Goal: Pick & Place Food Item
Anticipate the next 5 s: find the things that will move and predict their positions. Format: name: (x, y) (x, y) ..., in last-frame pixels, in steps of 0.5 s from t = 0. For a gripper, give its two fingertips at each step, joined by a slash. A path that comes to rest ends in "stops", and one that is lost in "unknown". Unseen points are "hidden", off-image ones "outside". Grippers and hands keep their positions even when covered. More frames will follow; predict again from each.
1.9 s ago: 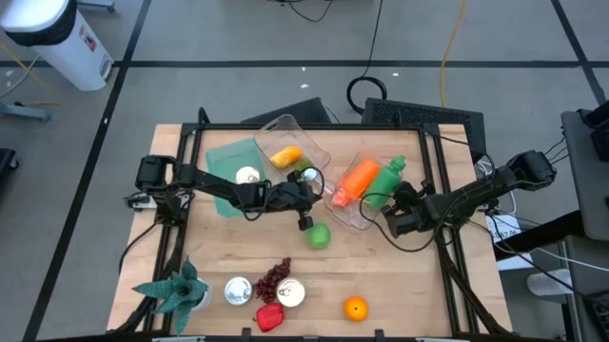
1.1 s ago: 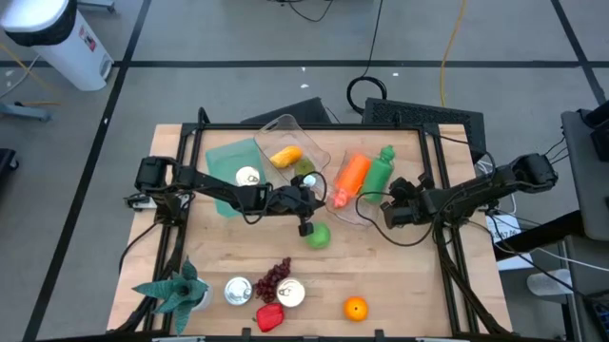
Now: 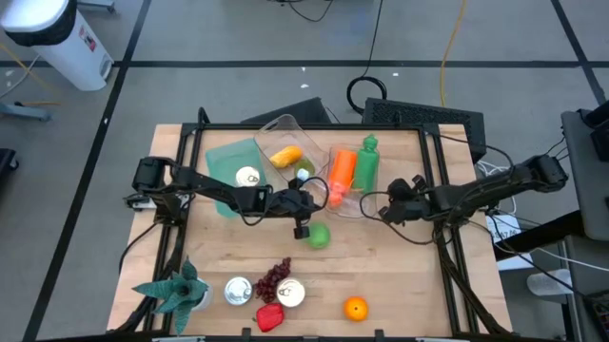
robot's left gripper: (320, 207)/(321, 209) (316, 204)/(317, 205) (299, 191)/(299, 193) (295, 156)/(292, 168) (305, 148)/(297, 162) (297, 150)/(296, 172) (300, 154)/(296, 174) (300, 141)/(296, 163) (303, 141)/(296, 161) (307, 143)/(300, 161) (308, 145)/(300, 163)
robot's right gripper: (387, 191)/(387, 191) (386, 193)/(386, 193) (387, 203)/(387, 203) (383, 209)/(383, 209) stops

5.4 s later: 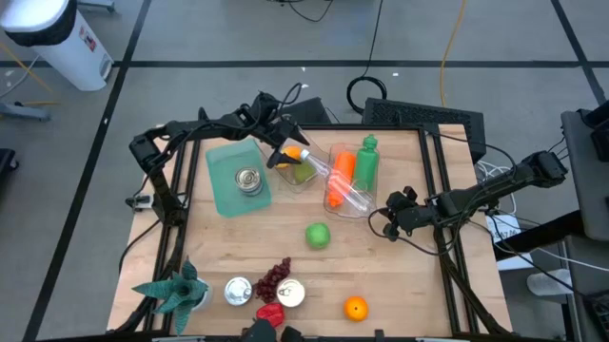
clear plastic bottle with white cap: (340, 184) (340, 184) (340, 184) (343, 181) (345, 174) (339, 168) (332, 169) (337, 178) (345, 188) stops
robot's left gripper: (309, 146)/(301, 164) (309, 146)/(303, 163) (310, 149)/(304, 164) (310, 153)/(306, 162) (310, 152)/(307, 161) (302, 147)/(300, 157) (306, 148)/(303, 158) (312, 159)/(308, 169) (320, 164)/(315, 173) (322, 162)/(317, 171) (326, 166)/(321, 175)

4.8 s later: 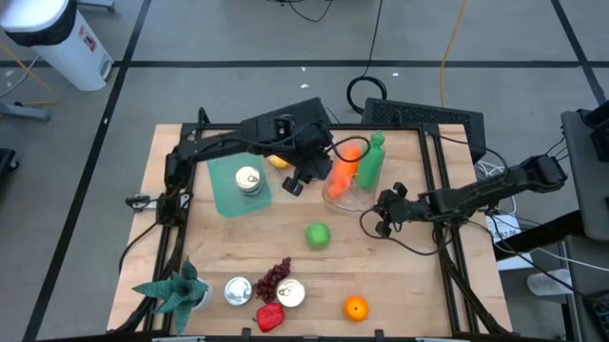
clear plastic bottle with white cap: (344, 187) (345, 186) (346, 187) (345, 187) (342, 185) (339, 184) (332, 182) stops
robot's left gripper: (324, 166)/(319, 175) (329, 166)/(324, 175) (340, 169)/(334, 178) (327, 167)/(321, 176) (324, 163)/(318, 172) (329, 161)/(322, 173) (330, 160)/(322, 173) (284, 154)/(278, 166) (279, 164)/(279, 165) (286, 173)/(286, 173) (302, 176)/(302, 177)
robot's right gripper: (370, 207)/(370, 207) (365, 208)/(365, 208) (363, 209)/(363, 209) (363, 210)/(363, 210) (362, 210)/(362, 210) (362, 210)/(362, 210) (362, 210)/(362, 210) (359, 213)/(359, 213) (351, 188)/(352, 186) (330, 181)/(335, 162) (311, 181)/(315, 161)

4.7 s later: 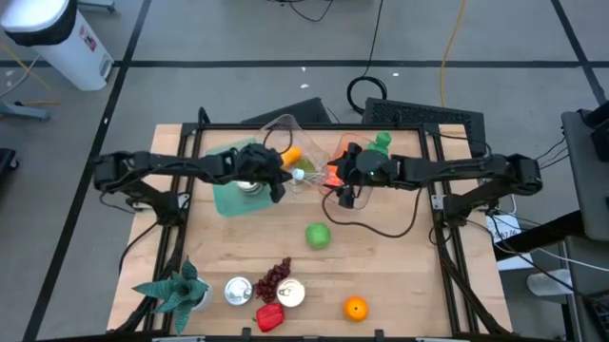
clear plastic bottle with white cap: (330, 181) (330, 181) (330, 181) (330, 181) (330, 180) (314, 176) (319, 174) (343, 179) (357, 182) stops
robot's left gripper: (294, 176)/(294, 176) (302, 177)/(302, 177) (303, 175)/(303, 176) stops
robot's right gripper: (323, 183)/(327, 163) (305, 181)/(308, 161) (301, 181)/(304, 161) (297, 184)/(298, 164) (297, 179)/(297, 171) (297, 173)/(298, 164) (307, 169)/(309, 161) (339, 163)/(342, 155) (350, 166)/(354, 159) stops

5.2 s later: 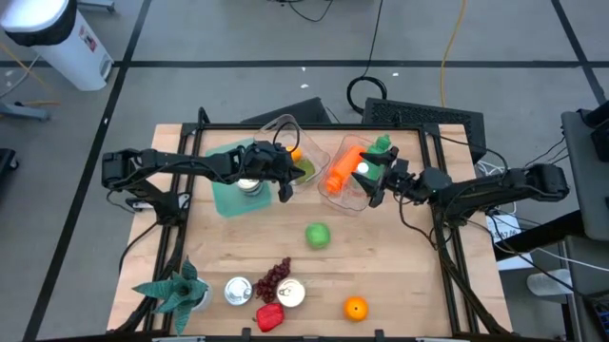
robot's right gripper: (352, 171)/(359, 153) (359, 176)/(366, 154) (392, 139)/(408, 123) (380, 135)/(393, 124) (388, 127)/(400, 121) (385, 132)/(393, 128) (386, 136)/(390, 133) (383, 138)/(388, 135) (387, 139)/(389, 137) (386, 137)/(387, 137) (382, 141)/(382, 140)

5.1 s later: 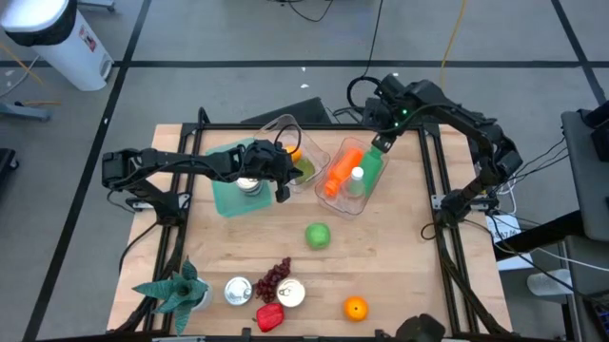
robot's right gripper: (381, 141)/(382, 140) (379, 137)/(380, 135) (382, 138)/(386, 134) (381, 143)/(384, 139) (379, 142)/(381, 139) (377, 140)/(379, 137) (374, 138)/(374, 138) (375, 133)/(375, 133) (383, 127)/(383, 127) (374, 152)/(383, 147) (368, 148)/(380, 141)

